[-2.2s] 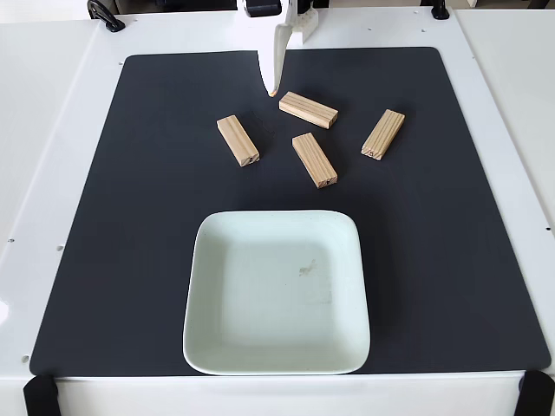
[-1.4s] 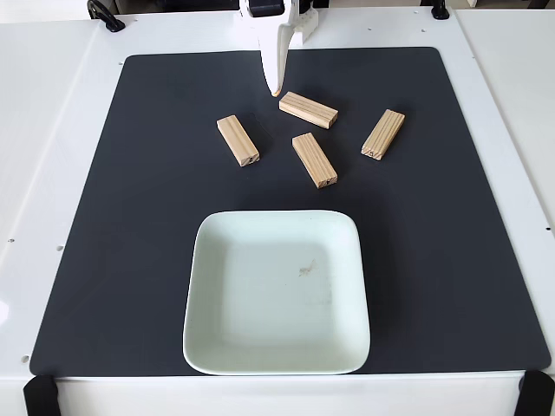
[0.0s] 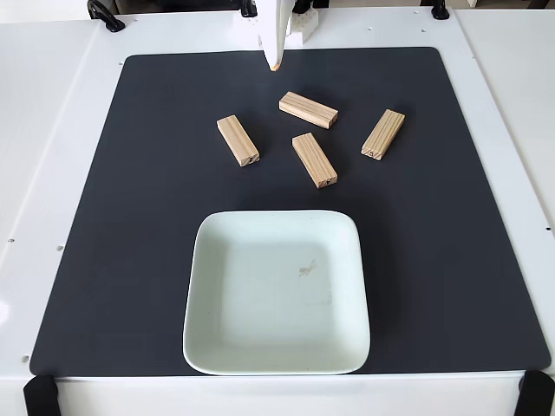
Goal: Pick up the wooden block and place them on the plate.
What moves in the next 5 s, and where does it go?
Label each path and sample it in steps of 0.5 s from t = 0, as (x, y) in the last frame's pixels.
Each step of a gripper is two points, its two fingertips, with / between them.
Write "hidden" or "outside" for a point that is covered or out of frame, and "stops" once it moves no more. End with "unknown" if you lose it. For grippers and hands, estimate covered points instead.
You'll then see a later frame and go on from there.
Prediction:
wooden block: (309, 110) (309, 110) (309, 110) (309, 110) (309, 110) (309, 110) (309, 110) (309, 110) (309, 110) (309, 109) (323, 92)
gripper: (273, 72)/(273, 72) (302, 46)/(302, 46) (313, 73)/(313, 73) (320, 91)/(320, 91) (320, 92)/(317, 96) (320, 85)/(298, 115) (314, 86)/(292, 117) (315, 91)/(293, 122) (312, 92)/(291, 124) (313, 98)/(307, 107) (322, 92)/(316, 100)

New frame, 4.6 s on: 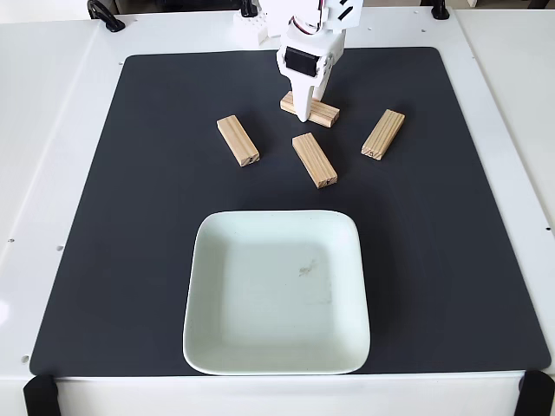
wooden block: (310, 109) (327, 88) (334, 62) (273, 160) (232, 296) (236, 303) (246, 296) (259, 296) (270, 310) (272, 313) (277, 312)
gripper: (313, 98)/(307, 107) (328, 87)/(323, 94) (326, 75)/(328, 76) (269, 176)/(268, 171) (231, 306)/(229, 306) (233, 322)/(230, 322) (241, 308)/(239, 307) (273, 293)/(270, 296) (273, 317)/(271, 323) (274, 319)/(272, 327) (282, 314)/(280, 322)

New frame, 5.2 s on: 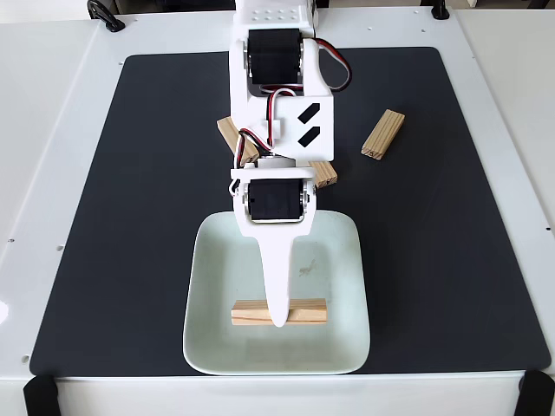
gripper: (282, 314)/(280, 322) (282, 318)/(281, 326) (282, 318)/(280, 333) (282, 318)/(278, 347) (287, 221)/(287, 221) (279, 132)/(279, 132) (250, 119)/(250, 120) (204, 119)/(203, 119) (222, 117)/(222, 117) (240, 120)/(239, 121) (251, 116)/(205, 129)

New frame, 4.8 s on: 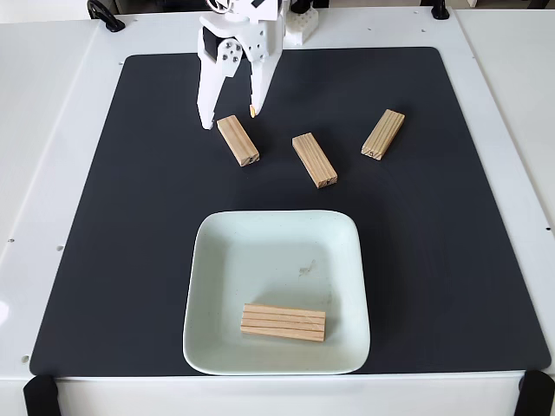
wooden block: (238, 140) (238, 140) (238, 140) (238, 140) (238, 140) (264, 98) hidden (323, 5) (317, 231) (279, 324) (269, 328)
gripper: (252, 117)/(212, 129) (251, 123)/(208, 137) (251, 135)/(208, 151) (251, 143)/(210, 159) (254, 143)/(243, 148) (270, 109)/(258, 114) outside outside (317, 272)/(321, 270) (279, 341)/(280, 345) (258, 331)/(258, 338)

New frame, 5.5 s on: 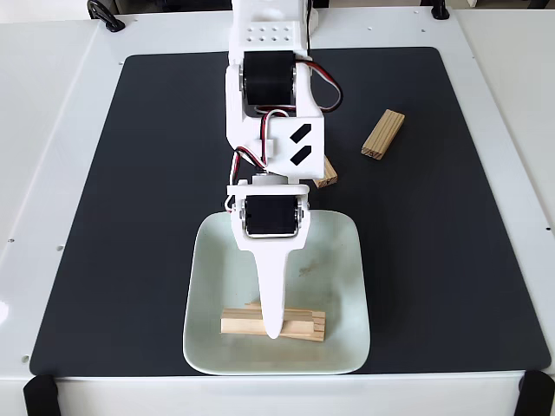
wooden block: (267, 322) (263, 325) (260, 329) stops
gripper: (271, 328)/(271, 336) (283, 328)/(282, 335) (272, 324)/(268, 342) (271, 321)/(267, 341) (301, 237)/(301, 237) (328, 125)/(328, 125) (361, 72)/(361, 72) (393, 93)/(393, 93) (382, 121)/(382, 121) (369, 120)/(409, 136) (365, 122)/(409, 141)

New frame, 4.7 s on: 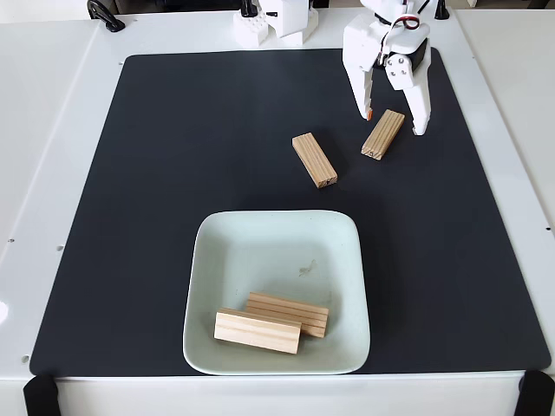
wooden block: (383, 134) (383, 134) (384, 135) (385, 136) (391, 125) (406, 93) (334, 139) (272, 225) (269, 257) (268, 259) (275, 259)
gripper: (369, 120)/(414, 138) (361, 125)/(404, 144) (372, 135)/(417, 153) (373, 138)/(403, 149) (376, 138)/(388, 143) (400, 85)/(414, 85) (324, 149)/(328, 154) (269, 229)/(267, 237) (267, 259)/(266, 268) stops

